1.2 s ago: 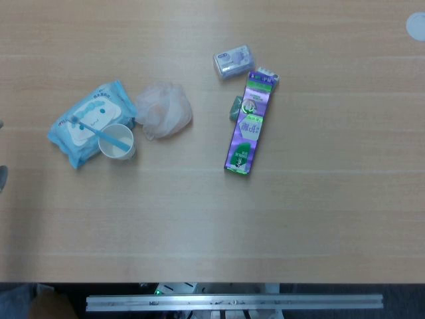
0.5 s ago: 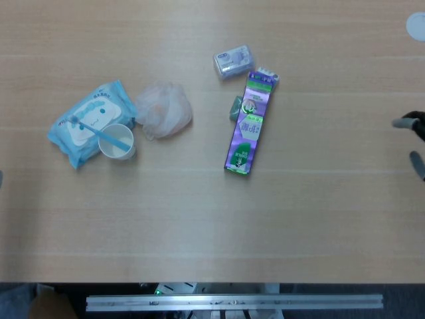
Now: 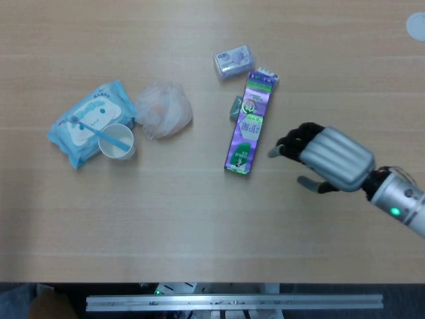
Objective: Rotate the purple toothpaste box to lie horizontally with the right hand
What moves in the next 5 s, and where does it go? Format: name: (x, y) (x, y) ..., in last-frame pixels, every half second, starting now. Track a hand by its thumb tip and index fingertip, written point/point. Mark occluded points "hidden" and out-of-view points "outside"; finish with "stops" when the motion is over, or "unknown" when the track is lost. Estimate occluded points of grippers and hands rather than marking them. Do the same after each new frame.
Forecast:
purple toothpaste box: (250, 124) (250, 124) (252, 124) (263, 121) (275, 117) (274, 118) (275, 119) (277, 119) (276, 115) (288, 123) (289, 121)
right robot hand: (299, 179)/(270, 155) (250, 186)/(220, 163) (236, 190)/(207, 170) (274, 188)/(246, 167) (316, 165)/(292, 133) (315, 145)/(292, 101) (307, 139)/(287, 98) (304, 133)/(287, 102) (309, 122)/(286, 94) (316, 123)/(292, 99) (315, 122)/(293, 97)

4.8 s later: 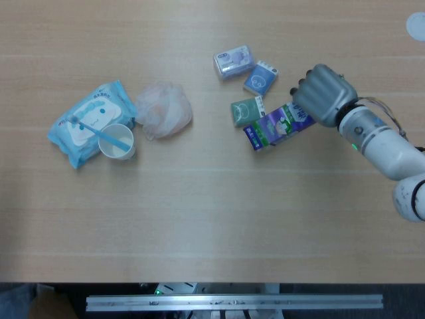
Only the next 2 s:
purple toothpaste box: (290, 121) (288, 122) (295, 130) (296, 135) (296, 136)
right robot hand: (317, 122)/(294, 96) (313, 122)/(292, 97) (333, 138)/(300, 98) (362, 136)/(336, 82) outside

